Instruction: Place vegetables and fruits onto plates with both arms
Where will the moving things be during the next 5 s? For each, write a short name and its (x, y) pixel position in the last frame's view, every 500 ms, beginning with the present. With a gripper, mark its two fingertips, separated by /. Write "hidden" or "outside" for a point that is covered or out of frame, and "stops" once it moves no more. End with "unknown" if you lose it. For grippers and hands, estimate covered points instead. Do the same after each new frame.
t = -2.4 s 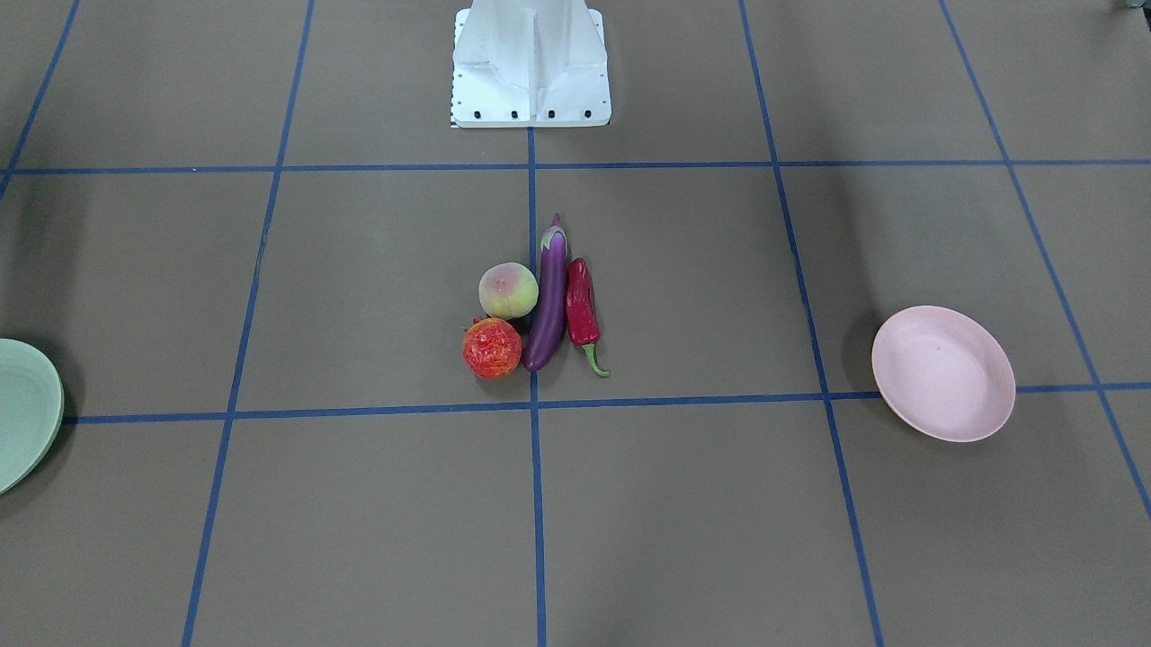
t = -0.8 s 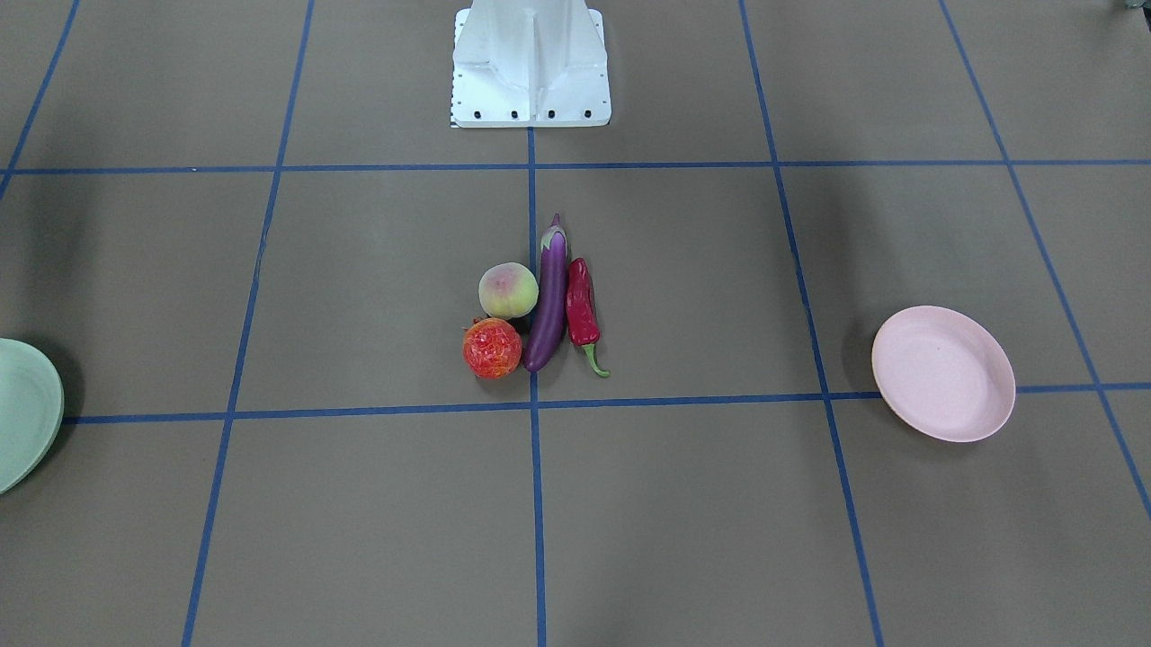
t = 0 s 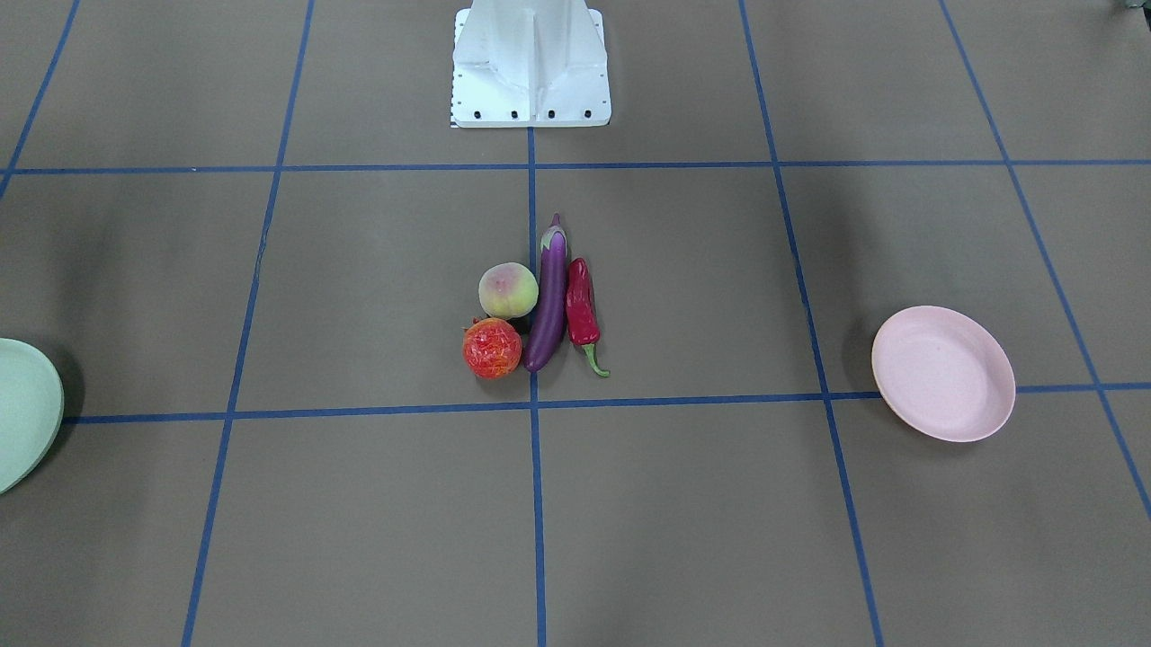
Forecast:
red pomegranate: (493, 349) (493, 349) (493, 349) (493, 349) (493, 349) (493, 349) (493, 349) (488, 358) (315, 412) hidden hidden
robot's left gripper: outside outside outside outside outside outside outside outside outside outside/(1114, 332) outside/(1098, 339)
robot's right gripper: outside (184, 320)/(107, 354) (353, 325)/(276, 341) (491, 336)/(416, 342) (523, 348)/(455, 354) (522, 346)/(456, 354) (522, 342)/(460, 349) (516, 349)/(464, 355) (414, 397)/(351, 408) (57, 436)/outside outside

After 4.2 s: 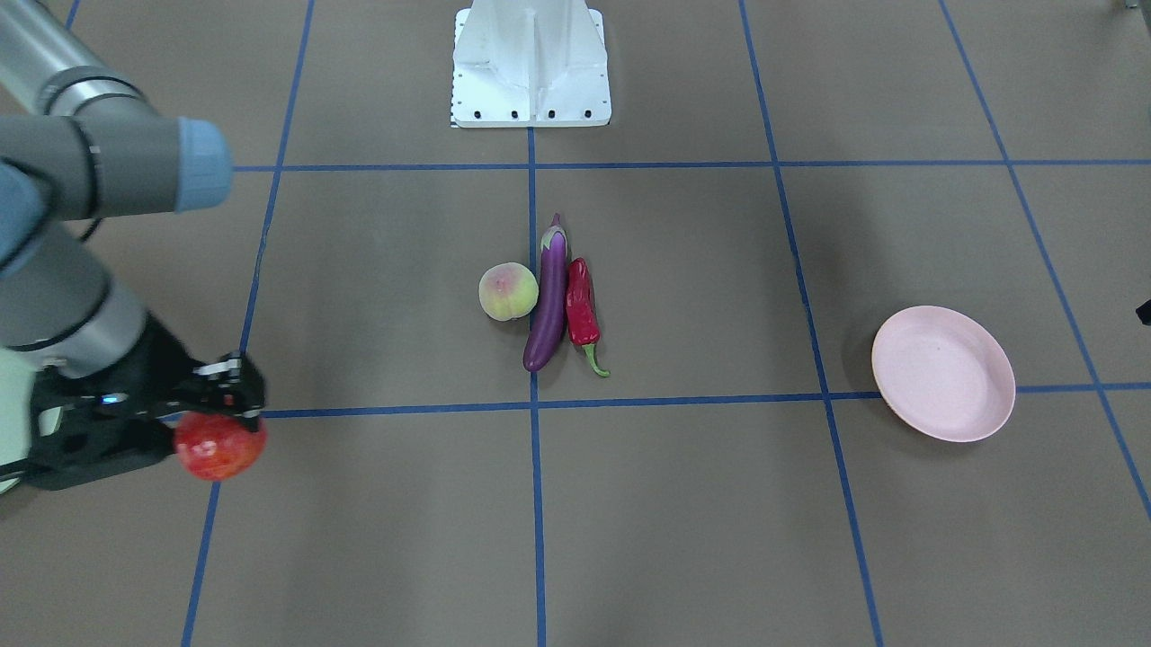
robot's left gripper: outside/(1145, 320) outside/(1100, 338) outside/(1097, 339) outside/(1094, 337) outside/(1093, 336) outside/(1093, 335) (1133, 350)/(1065, 335) (1124, 350)/(1055, 335) stops
robot's right gripper: (259, 425)/(187, 443) outside outside outside outside (17, 402)/outside (274, 362)/(196, 378) (477, 304)/(407, 309) (539, 284)/(475, 286) stops

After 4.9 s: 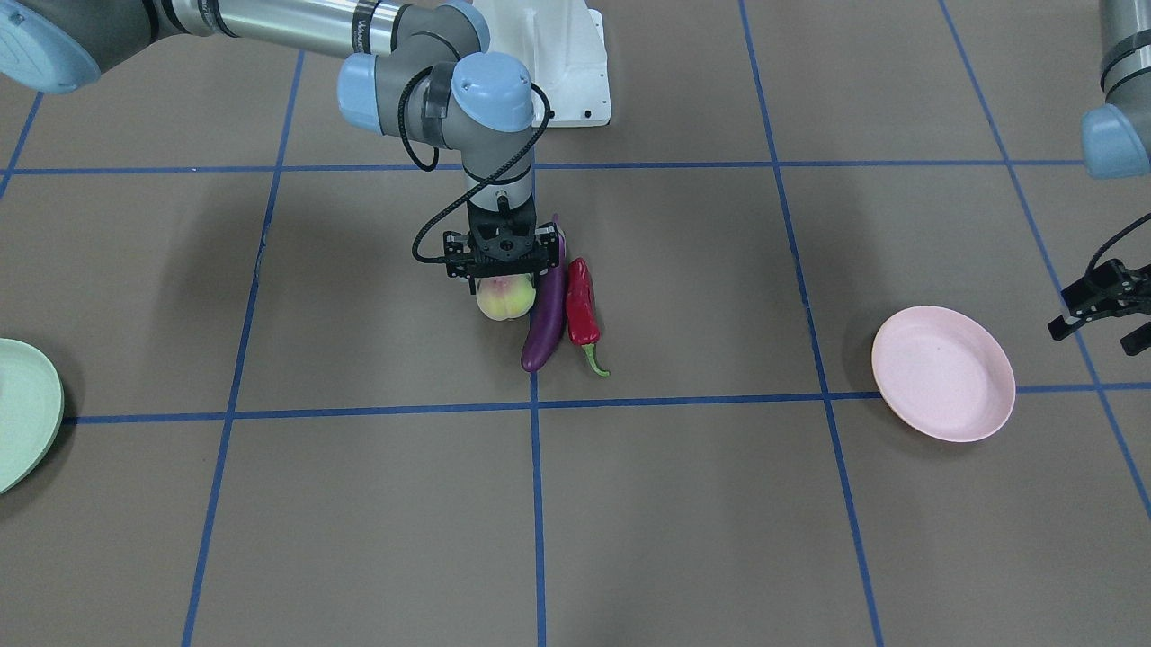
yellow-green peach: (505, 291) (384, 335) (262, 378) (140, 422) (62, 426) (36, 419) (10, 412) stops
robot's left gripper: (1124, 349)/(1055, 335) (1123, 347)/(1054, 331) (1121, 341)/(1052, 326) (1117, 339)/(1049, 323) (1108, 339)/(1040, 324) (1099, 340)/(1031, 324) (1037, 351)/(970, 338) (849, 369)/(782, 363) (659, 371)/(591, 368) (580, 359)/(515, 356) (560, 349)/(505, 344)
robot's right gripper: (533, 285)/(475, 291) (523, 297)/(470, 303) (406, 356)/(343, 370) (182, 406)/(110, 432) (42, 409)/outside (7, 389)/outside (32, 403)/outside stops

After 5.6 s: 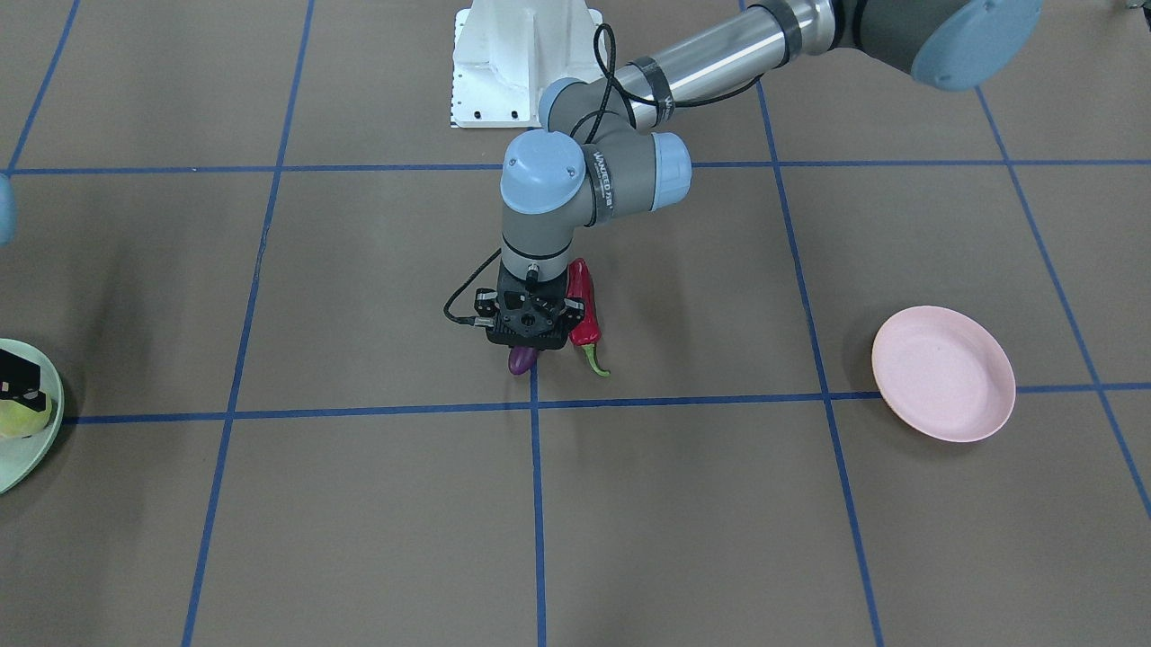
purple eggplant: (538, 300) (599, 318) (692, 339) (842, 329) (953, 322) (948, 337) stops
red chili pepper: (583, 311) (583, 311) (583, 311) (583, 311) (583, 311) (583, 311) (583, 311) (583, 311) (583, 311) (613, 320) (671, 339)
robot's left gripper: (540, 348)/(514, 346) (562, 369)/(536, 367) (696, 398)/(669, 392) (881, 389)/(855, 378) (951, 375)/(924, 364) (961, 382)/(908, 364) (892, 381)/(819, 369) (695, 337)/(630, 338) (621, 322)/(560, 330) (605, 322)/(561, 328) (606, 335)/(580, 338)

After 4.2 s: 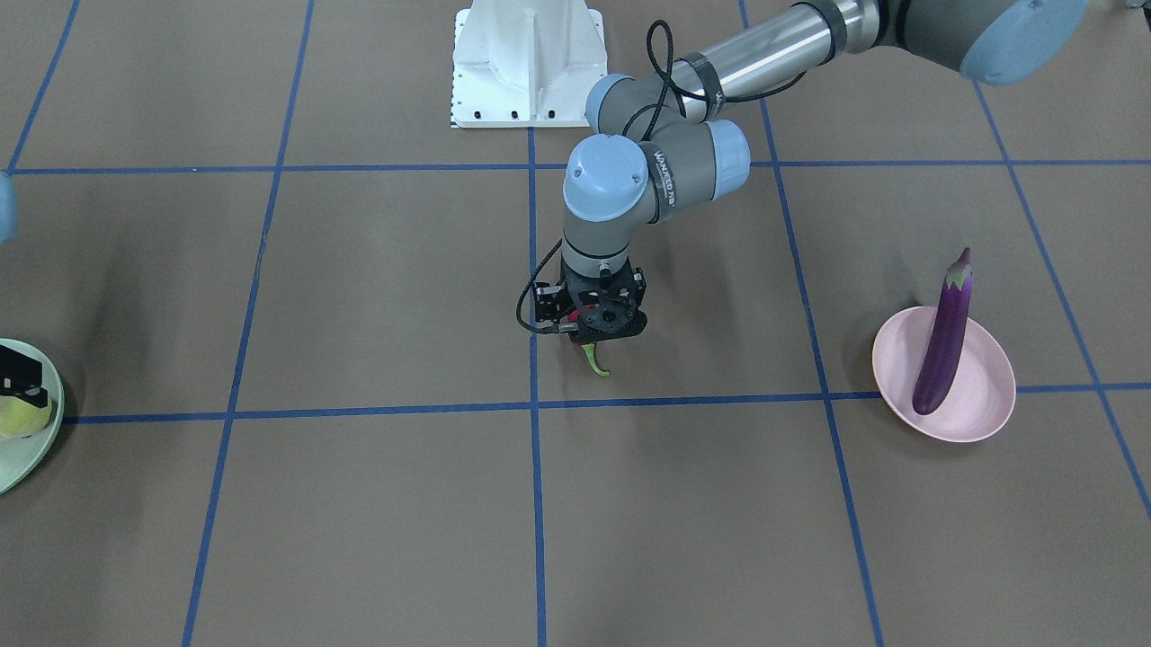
red chili pepper: (583, 311) (641, 329) (699, 348) (773, 362) (883, 367) (920, 368) (906, 368) stops
robot's left gripper: (612, 320)/(556, 328) (597, 327)/(572, 331) (638, 348)/(610, 349) (795, 387)/(767, 380) (924, 383)/(896, 373) (974, 378)/(918, 360) (1017, 374)/(945, 358) (1142, 346)/(1068, 340) outside outside outside
robot's right gripper: (41, 401)/outside (41, 401)/outside (42, 402)/outside (42, 401)/outside (43, 395)/outside outside outside outside outside stops

